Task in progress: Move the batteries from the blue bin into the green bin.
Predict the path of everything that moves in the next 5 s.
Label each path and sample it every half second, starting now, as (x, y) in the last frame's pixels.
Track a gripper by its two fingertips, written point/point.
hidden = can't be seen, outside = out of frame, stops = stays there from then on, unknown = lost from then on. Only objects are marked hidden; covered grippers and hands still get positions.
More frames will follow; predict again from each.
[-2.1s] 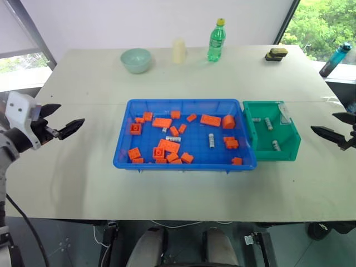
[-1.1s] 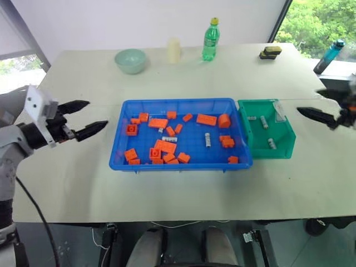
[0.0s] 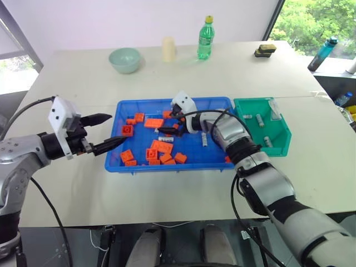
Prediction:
white battery: (157, 129) (156, 128) (154, 128) (154, 128) (154, 128) (154, 128) (152, 125) (154, 120) (260, 107) (256, 130) (252, 141)
left gripper: (112, 116)/(127, 137) (111, 113)/(127, 134) (110, 110)/(126, 131) (111, 110)/(128, 131) (112, 110)/(129, 131) (113, 111)/(130, 131) (114, 109)/(131, 130) (116, 112)/(131, 132) (133, 127)/(145, 149) (139, 124)/(149, 148) (140, 122)/(151, 147)
right gripper: (169, 115)/(157, 129) (166, 117)/(158, 125) (159, 117)/(155, 123) (152, 116)/(144, 126) (144, 131)/(138, 134) (152, 126)/(144, 133) (150, 124)/(148, 128) (158, 121)/(155, 125) (263, 111)/(259, 113) (222, 112)/(217, 122) (181, 109)/(174, 127)

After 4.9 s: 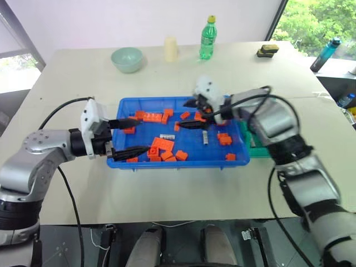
white battery: (167, 136) (166, 136) hidden (168, 131) (167, 131) (168, 132) (168, 133) (168, 132) (170, 130) (170, 129) hidden
left gripper: (141, 122)/(151, 147) (139, 122)/(150, 146) (138, 120)/(150, 146) (137, 117)/(150, 142) (138, 116)/(150, 141) (138, 115)/(151, 140) (141, 114)/(153, 138) (141, 115)/(153, 140) (140, 117)/(153, 142) (142, 117)/(154, 142) (146, 118)/(157, 142)
right gripper: (182, 105)/(176, 123) (175, 126)/(165, 139) (170, 131)/(166, 135) (166, 128)/(162, 133) (168, 125)/(164, 134) (169, 127)/(166, 131) (170, 118)/(164, 128) (168, 124)/(161, 135) (168, 126)/(163, 135) (177, 127)/(172, 132) (195, 128)/(186, 137)

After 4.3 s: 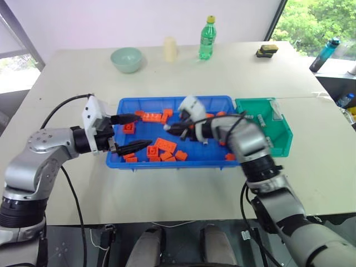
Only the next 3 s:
white battery: (170, 129) hidden hidden hidden hidden hidden (261, 141)
white battery: (205, 137) (206, 137) (208, 137) (207, 137) (230, 127) (252, 116) (272, 116)
left gripper: (140, 117)/(153, 141) (144, 118)/(156, 142) (148, 119)/(159, 142) (151, 119)/(162, 142) (149, 118)/(160, 141) (147, 116)/(159, 139) (142, 112)/(154, 134)
right gripper: (170, 127)/(166, 131) (188, 127)/(180, 135) (205, 128)/(195, 139) (216, 131)/(205, 144) (236, 123)/(227, 132) (255, 114)/(249, 120) (273, 115)/(268, 118)

